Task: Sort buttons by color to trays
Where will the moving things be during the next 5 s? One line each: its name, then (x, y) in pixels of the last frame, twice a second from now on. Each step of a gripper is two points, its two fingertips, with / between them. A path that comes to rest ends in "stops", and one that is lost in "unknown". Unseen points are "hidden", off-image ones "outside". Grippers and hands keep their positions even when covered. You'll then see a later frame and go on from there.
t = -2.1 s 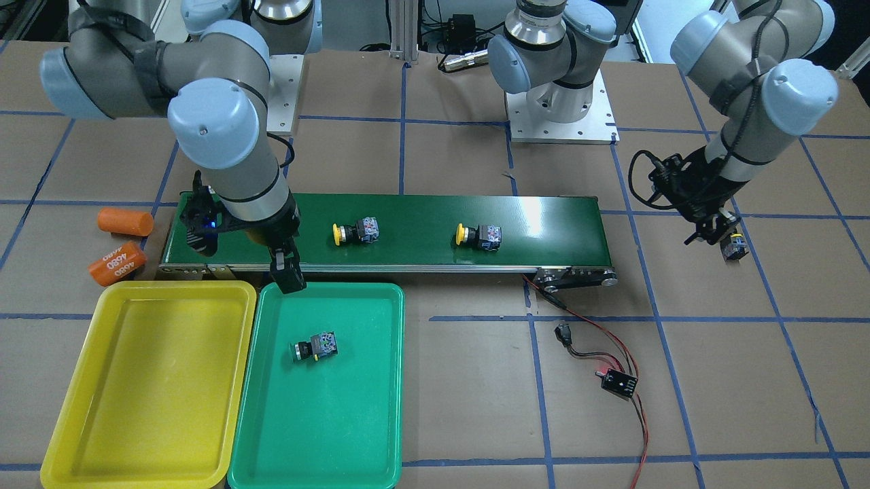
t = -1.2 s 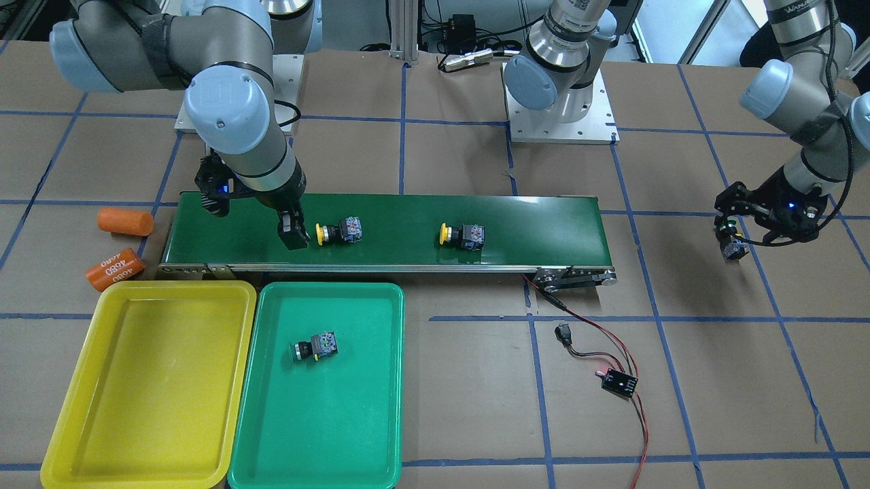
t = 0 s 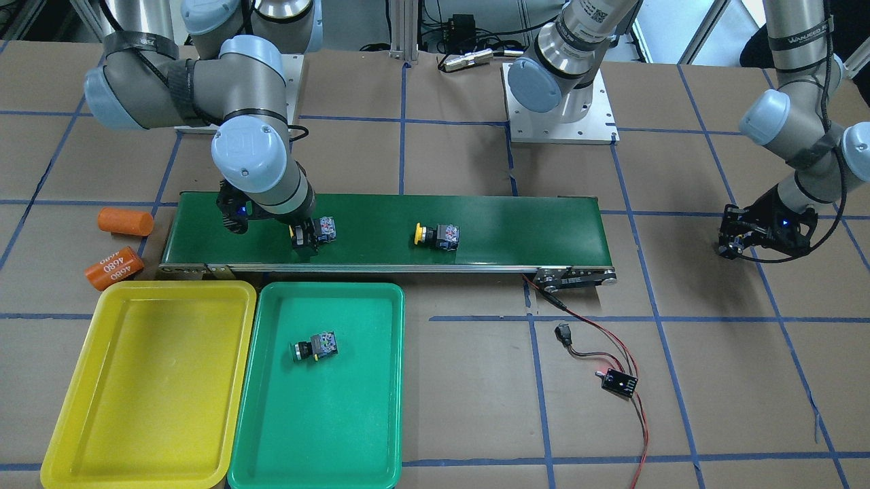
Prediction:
yellow-capped push button: (313, 232) (305, 229) (270, 272) (231, 321) (192, 370) (186, 376) stops
yellow-capped push button: (436, 236) (427, 236) (416, 236) (405, 236) (394, 236) (384, 236) (373, 236) (362, 236) (352, 236) (341, 235) (330, 235)
green-capped push button: (733, 244) (711, 231) (655, 228) (595, 226) (536, 224) (519, 224) (509, 224) (500, 224) (490, 224) (480, 225) (470, 225)
robot's left gripper: (736, 250)/(716, 242) (712, 241)/(698, 232) (646, 237)/(635, 224) (553, 229)/(548, 214) (531, 229)/(526, 204) (549, 228)/(523, 184) (576, 200)/(525, 166) (594, 176)/(531, 163) (595, 175)/(533, 171) stops
robot's right gripper: (313, 242)/(306, 198) (310, 234)/(306, 215) (283, 251)/(277, 231) (196, 307)/(187, 288) (171, 352)/(152, 316) (167, 288)/(143, 245) (193, 194)/(175, 149) (232, 198)/(224, 153) (259, 210)/(251, 168) (277, 217)/(267, 179) (287, 224)/(278, 186)

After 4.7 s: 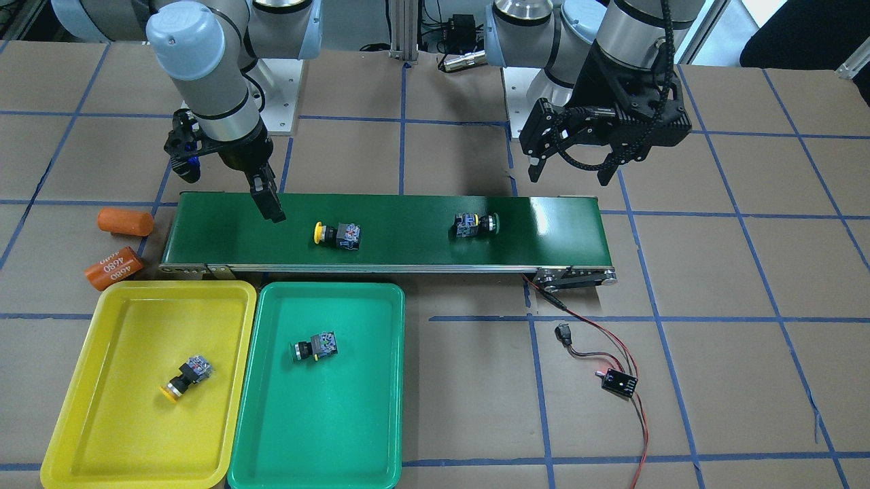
yellow-capped push button: (337, 235) (326, 235) (316, 235) (307, 236) (302, 241) (298, 246) (250, 275) (188, 312) (159, 333) (157, 341) (155, 349)
green-capped push button: (476, 225) (466, 225) (456, 225) (446, 225) (436, 225) (427, 225) (417, 225) (407, 224) (397, 224) (387, 223) (377, 223)
robot's right gripper: (279, 219)/(270, 180) (291, 230)/(283, 191) (292, 246)/(286, 207) (294, 251)/(288, 212) (296, 258)/(289, 220) (290, 259)/(288, 246) (243, 270)/(242, 255) (142, 305)/(139, 289) (134, 318)/(127, 285) (160, 250)/(145, 208) (202, 191)/(185, 150)

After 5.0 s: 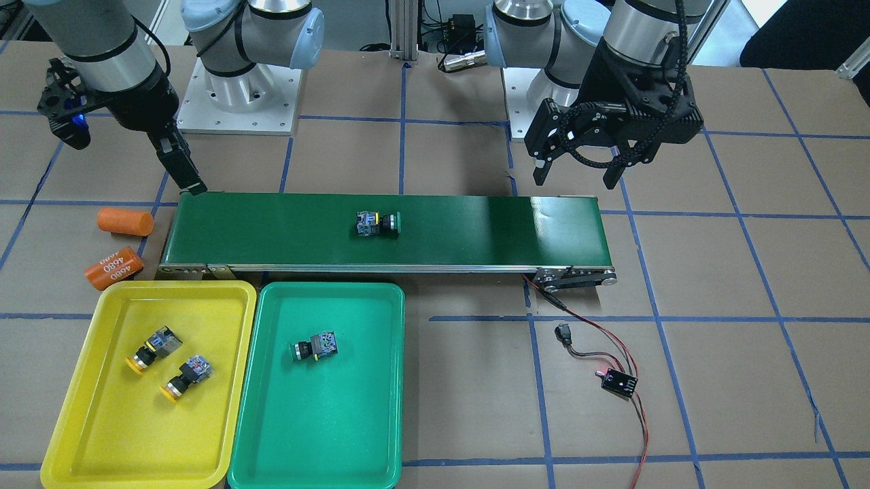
green-capped push button: (378, 223) (368, 223) (359, 223) (350, 223) (339, 223) (329, 223) (319, 224) (311, 230) (302, 236) (291, 264) (280, 304)
robot's right gripper: (199, 191)/(182, 151) (228, 193)/(212, 152) (246, 204)/(237, 163) (273, 225)/(264, 183) (288, 227)/(276, 186) (293, 235)/(281, 194) (300, 236)/(288, 196) (301, 238)/(289, 199) (297, 243)/(291, 225) (279, 260)/(275, 245) (275, 330)/(272, 312)

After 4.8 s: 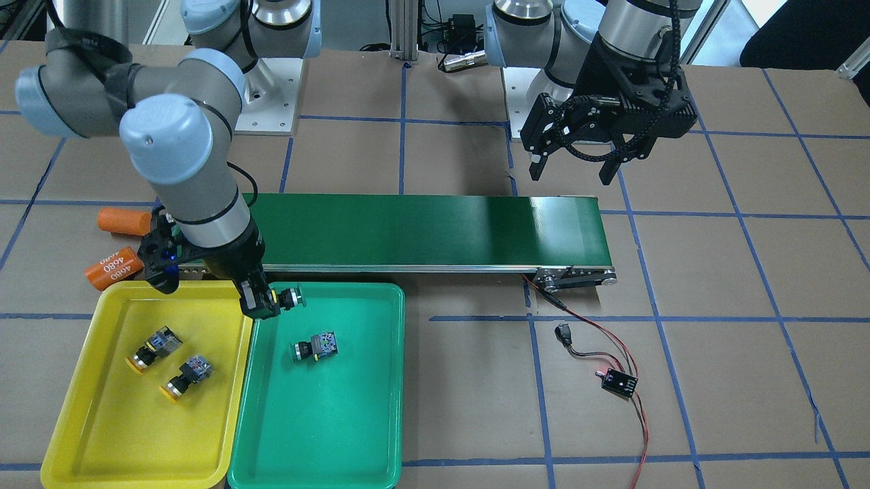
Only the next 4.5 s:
green-capped push button: (280, 300) (279, 311) (279, 322) stops
robot's right gripper: (270, 308)/(266, 292) (286, 342)/(280, 315) (275, 339)/(258, 293) (250, 263)/(211, 226) (223, 169)/(163, 148) (214, 167)/(153, 148) (245, 154)/(184, 140) (244, 142)/(179, 136) (239, 138)/(173, 131) (238, 138)/(173, 131)

